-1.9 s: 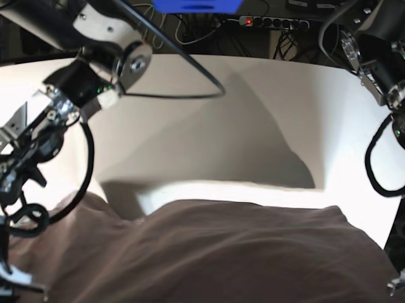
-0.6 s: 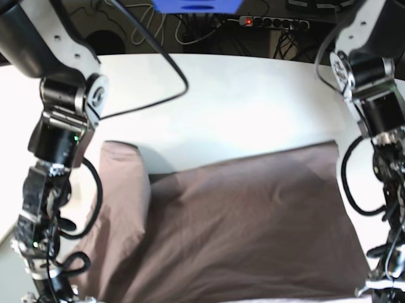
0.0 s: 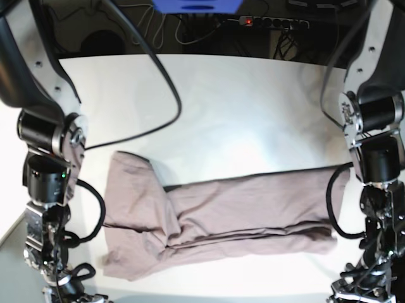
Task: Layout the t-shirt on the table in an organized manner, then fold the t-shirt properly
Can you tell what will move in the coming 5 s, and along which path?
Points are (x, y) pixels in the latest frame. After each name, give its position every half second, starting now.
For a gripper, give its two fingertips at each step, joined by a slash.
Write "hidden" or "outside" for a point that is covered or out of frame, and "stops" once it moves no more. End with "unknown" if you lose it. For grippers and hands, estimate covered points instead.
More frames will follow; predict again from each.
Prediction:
mauve t-shirt: (205, 218) (205, 218) (205, 218) (205, 218) (205, 218) (205, 218) (206, 214) (208, 195) (205, 191) (204, 215) (200, 250)
robot's left gripper: (358, 297)/outside (360, 222)/(346, 232) (360, 166)/(347, 175) (352, 173)/(340, 182) (346, 177)/(343, 179) (343, 179)/(342, 180) (337, 182)/(336, 183) (376, 177)/(375, 177) (380, 175)/(379, 176) (357, 252)/(356, 253) outside
robot's right gripper: outside (99, 258)/(82, 255) (97, 203)/(80, 201) (104, 160)/(86, 160) (112, 165)/(94, 166) (130, 166)/(113, 167) (117, 162)/(115, 162) (76, 166)/(74, 166) (61, 177)/(59, 178) (64, 265)/(63, 265) outside

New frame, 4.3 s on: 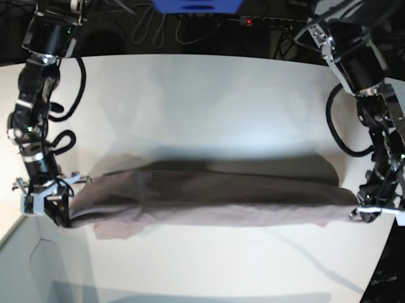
mauve t-shirt: (206, 201) (202, 236) (198, 271) (196, 261) (195, 212) (197, 183) (195, 196) (206, 251) (166, 295) (175, 276) (184, 245)
robot's left gripper: (368, 216)/(368, 217) outside outside (358, 284)/(357, 284) (371, 200)/(370, 201) (366, 136)/(365, 136) (377, 197)/(377, 197) outside outside outside (371, 256)/(371, 257)
robot's right gripper: (64, 222)/(62, 222) outside outside (37, 283)/(35, 283) (53, 173)/(51, 173) (54, 138)/(52, 138) (47, 190)/(45, 190) (46, 300)/(44, 300) outside outside (21, 238)/(19, 238)

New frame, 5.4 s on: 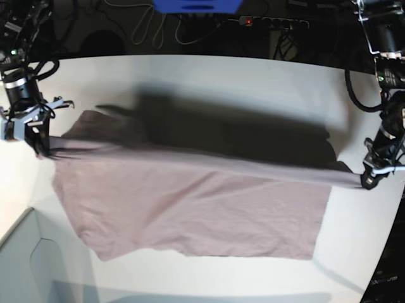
mauve t-shirt: (189, 199) (191, 196) (191, 194) (190, 193) (190, 193) (190, 194) (190, 193) (190, 193) (190, 193) (189, 192) (190, 181)
robot's left gripper: (370, 187)/(370, 188) (367, 160)/(367, 161) (347, 168)/(347, 169) (342, 173)/(342, 174) (342, 172)/(341, 173) (342, 172)/(342, 173) (342, 173)/(342, 174) (342, 170)/(342, 171) (342, 170)/(342, 171) (342, 170)/(342, 171) (346, 165)/(345, 165)
robot's right gripper: (44, 155)/(42, 155) (51, 151)/(49, 151) (70, 174)/(68, 174) (67, 164)/(46, 165) (99, 118)/(80, 116) (105, 124)/(93, 123) (93, 112)/(92, 112) (89, 125)/(84, 125) (101, 129)/(85, 130) (88, 115)/(86, 115) (79, 97)/(77, 98)

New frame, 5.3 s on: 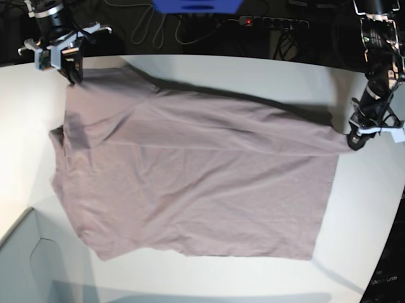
mauve t-shirt: (190, 173) (192, 165) (193, 163) stops
robot's left gripper: (355, 146)/(355, 147) (348, 122)/(347, 122) (347, 111)/(344, 116) (358, 92)/(350, 108) (363, 78)/(350, 96) (361, 84)/(348, 102) (357, 97)/(341, 114) (352, 126)/(337, 141) (357, 122)/(342, 137) (351, 111)/(337, 126) (352, 96)/(338, 110)
robot's right gripper: (78, 79)/(76, 80) (78, 66)/(76, 66) (79, 59)/(77, 59) (79, 59)/(77, 60) (78, 64)/(76, 64) (78, 64)/(76, 64) (78, 69)/(76, 69) (77, 73)/(75, 73) stops

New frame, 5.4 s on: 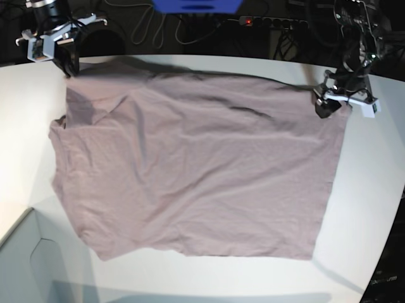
mauve t-shirt: (193, 162) (193, 163) (193, 161) (193, 161) (198, 161) (200, 160) (198, 170) (198, 177) (199, 179) stops
robot's left gripper: (339, 98)/(322, 110) (343, 92)/(330, 101) (364, 88)/(350, 101) (344, 90)/(335, 97) (345, 94)/(344, 94) (364, 99)/(363, 100) (362, 137)/(361, 138) (353, 158)/(352, 158) (357, 168)/(357, 168) (355, 177)/(355, 178) (356, 173)/(346, 183)
robot's right gripper: (75, 72)/(72, 73) (67, 75)/(64, 76) (63, 71)/(61, 71) (64, 75)/(62, 75) (64, 75)/(62, 75) (68, 65)/(66, 65) (69, 132)/(67, 132) (103, 186)/(101, 187) (109, 202)/(107, 202) (111, 209)/(109, 209) (114, 204)/(103, 205)

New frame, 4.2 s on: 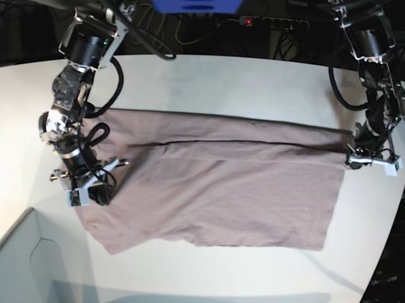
robot's left gripper: (354, 166)/(353, 166) (355, 178)/(354, 178) (359, 174)/(348, 185) (352, 145)/(341, 156) (352, 139)/(341, 150) (352, 141)/(341, 152) (350, 142)/(340, 153) (343, 145)/(342, 146) (344, 148)/(343, 148) (351, 189)/(351, 190) (355, 163)/(355, 164)
robot's right gripper: (107, 201)/(106, 202) (108, 205)/(107, 205) (107, 199)/(89, 202) (97, 154)/(78, 157) (74, 138)/(54, 139) (74, 128)/(54, 129) (70, 129)/(51, 131) (77, 121)/(58, 122) (67, 123)/(64, 123) (45, 172)/(42, 172) (55, 160)/(52, 160)

